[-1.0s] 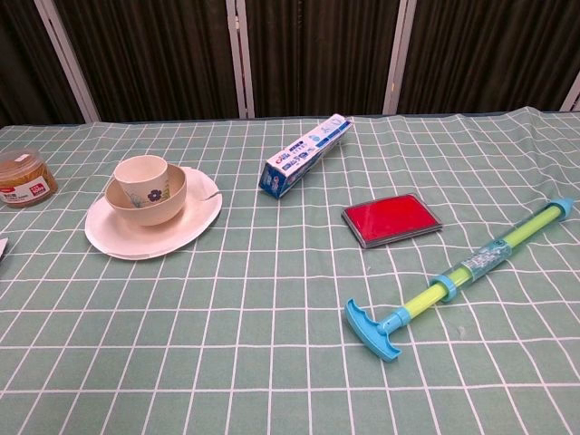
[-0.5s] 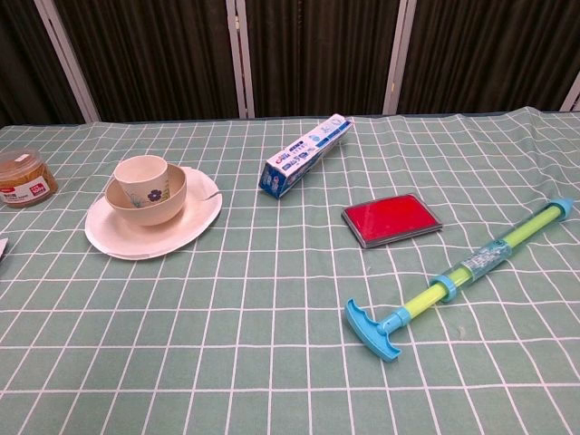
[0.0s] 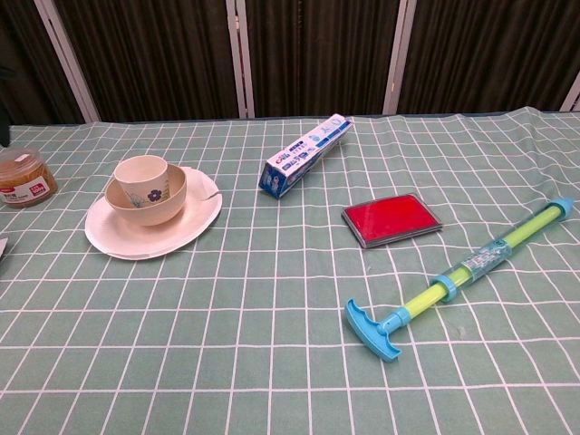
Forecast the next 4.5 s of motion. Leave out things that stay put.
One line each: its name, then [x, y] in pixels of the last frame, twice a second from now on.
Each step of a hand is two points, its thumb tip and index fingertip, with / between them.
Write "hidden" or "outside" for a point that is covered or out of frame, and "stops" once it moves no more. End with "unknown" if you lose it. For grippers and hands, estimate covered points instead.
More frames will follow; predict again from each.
white floral paper cup: [146, 186] [146, 186] [146, 186] [146, 185] [146, 181] [143, 160] [91, 223] [50, 278] stops
robot hand: [0, 178]/[5, 146] [76, 170]/[74, 158] [105, 184]/[112, 167] [126, 189]/[132, 175] [131, 192]/[132, 179] [128, 180]/[129, 175] [63, 247]/[65, 242] [15, 304]/[18, 297] [7, 308]/[68, 244] outside

